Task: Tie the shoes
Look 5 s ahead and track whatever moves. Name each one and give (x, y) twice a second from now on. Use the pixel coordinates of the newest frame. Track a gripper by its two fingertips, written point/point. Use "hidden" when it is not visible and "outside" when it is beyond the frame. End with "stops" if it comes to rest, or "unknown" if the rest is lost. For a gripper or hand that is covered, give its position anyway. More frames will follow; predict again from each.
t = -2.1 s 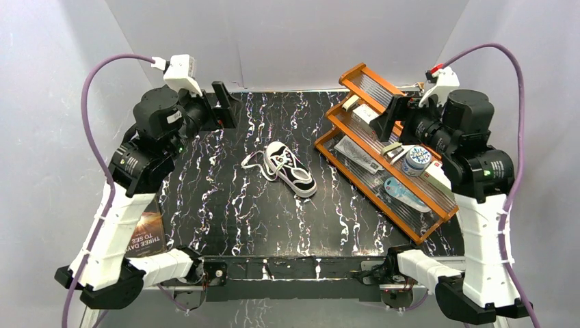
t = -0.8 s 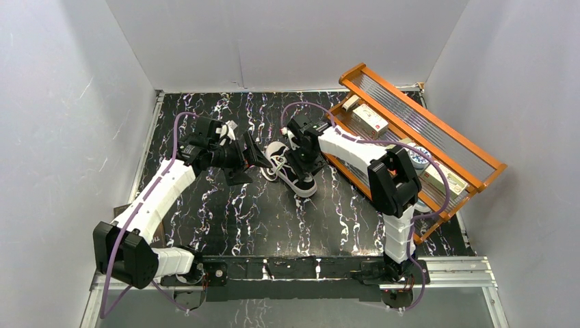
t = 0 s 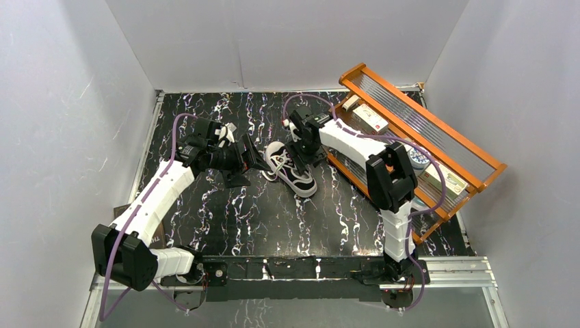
black and white sneaker: (290, 169) (289, 176) (286, 195) (285, 200) stops
white shoelace: (267, 165) (271, 169) (267, 182) (266, 185) (266, 185) (266, 185) (266, 184) (275, 170) (280, 174) stops
robot's left gripper: (251, 183)/(270, 168) (251, 184)/(270, 168) (251, 196)/(267, 178) (230, 193)/(246, 172) (220, 198)/(238, 178) (220, 199)/(238, 180) (222, 196)/(240, 177) (227, 196)/(243, 176) (241, 196)/(253, 181) (246, 192)/(255, 186) (253, 197)/(256, 195)
robot's right gripper: (300, 174)/(313, 167) (305, 189)/(305, 189) (293, 216)/(305, 213) (271, 189)/(290, 178) (261, 167)/(274, 159) (258, 171)/(268, 164) (259, 172)/(264, 168) (276, 152)/(276, 152) (297, 126)/(297, 126) (302, 136)/(302, 136) (306, 136)/(306, 136)

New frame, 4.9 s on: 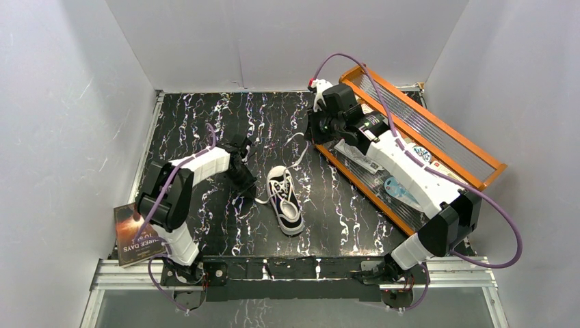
white shoelace: (281, 175) (282, 173) (279, 173) (273, 176) (275, 168) (281, 161) stops
robot's left gripper: (253, 197)/(254, 197) (259, 184)/(259, 183) (259, 180)/(259, 179) (260, 185)/(261, 184) (264, 178)/(264, 178) (269, 167)/(269, 167) (280, 170)/(280, 170) (282, 165)/(283, 166) (285, 161)/(286, 162) stops
robot's right gripper: (305, 137)/(305, 137) (303, 137)/(303, 137) (282, 139)/(282, 139) (264, 160)/(264, 160) (273, 138)/(273, 138) (291, 125)/(291, 125) (287, 128)/(287, 128) stops

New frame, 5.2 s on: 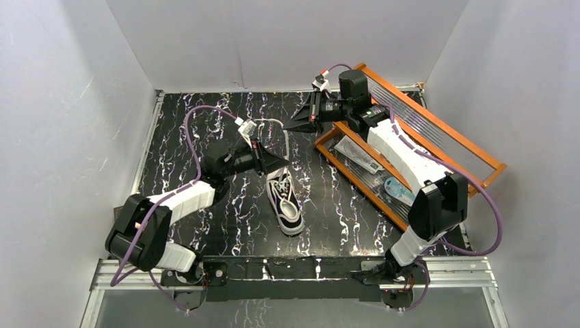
white shoelace: (281, 159) (281, 160) (281, 161) (282, 161) (286, 162) (290, 166) (290, 168) (286, 167) stops
robot's right gripper: (283, 127)/(283, 127) (281, 129)/(281, 129) (281, 130)/(281, 130) (281, 133)/(281, 133) (286, 129)/(286, 129) (291, 134)/(291, 134) (311, 145)/(311, 145) (294, 142)/(294, 142) (284, 137)/(284, 137) stops

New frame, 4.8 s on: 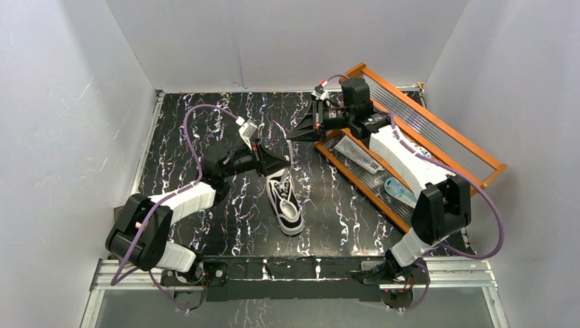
white shoelace: (285, 165) (283, 166) (282, 168) (282, 178) stops
robot's left gripper: (290, 160)/(291, 162) (292, 162)/(293, 163) (290, 162)/(290, 162) (283, 159)/(284, 159) (279, 156)/(279, 156) (280, 157)/(280, 157) (280, 156)/(280, 157) (280, 156)/(280, 156) (280, 156)/(280, 156) (277, 153)/(277, 153) (277, 153)/(277, 153)
robot's right gripper: (286, 137)/(286, 137) (281, 139)/(281, 139) (279, 138)/(282, 142) (312, 138)/(325, 139) (294, 170)/(297, 167) (284, 173)/(284, 170) (277, 174)/(277, 168) (276, 175)/(278, 168) (273, 172)/(273, 170) (287, 168)/(287, 168) (282, 177)/(282, 177)

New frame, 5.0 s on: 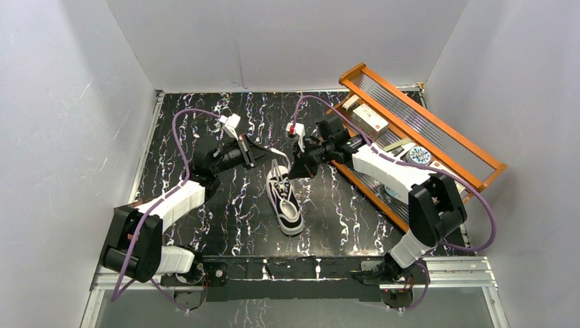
white shoelace: (281, 175) (280, 176) (280, 178) (279, 182) (279, 184) (280, 187) (280, 188) (281, 188) stops
robot's left gripper: (277, 153)/(277, 153) (277, 154)/(277, 154) (276, 153)/(276, 152) (277, 161)/(278, 160) (277, 167)/(277, 166) (277, 169)/(277, 169) (275, 172)/(276, 172) (275, 174)/(276, 174) (275, 175)/(275, 174) (261, 189)/(273, 178) (254, 179)/(266, 167)
robot's right gripper: (288, 177)/(288, 177) (274, 176)/(274, 176) (276, 174)/(276, 174) (285, 181)/(285, 181) (285, 191)/(286, 183) (276, 193)/(283, 178) (298, 169)/(304, 169) (284, 184)/(292, 185) (293, 181)/(293, 181) (312, 167)/(312, 167) (314, 170)/(314, 170)

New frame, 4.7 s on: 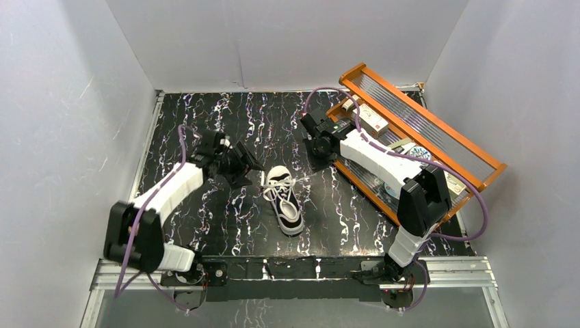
white shoelace: (285, 186) (285, 187) (285, 187) (287, 184) (290, 187) (290, 192) (290, 193) (287, 194) (284, 196) (280, 198) (279, 197)
robot's left gripper: (253, 181)/(265, 169) (260, 188)/(266, 179) (265, 184)/(265, 183) (245, 172)/(246, 172) (223, 200)/(224, 199) (208, 210)/(209, 209) (208, 216)/(209, 215) (210, 215)/(211, 214) (204, 220)/(219, 203) (235, 189)/(246, 186) (248, 193)/(257, 200)
robot's right gripper: (315, 170)/(315, 170) (311, 169)/(311, 169) (311, 168)/(311, 168) (348, 158)/(348, 158) (383, 175)/(383, 175) (386, 182)/(386, 182) (387, 181)/(387, 181) (374, 181)/(374, 181) (376, 181)/(376, 181) (351, 176)/(351, 176) (345, 170)/(345, 170)

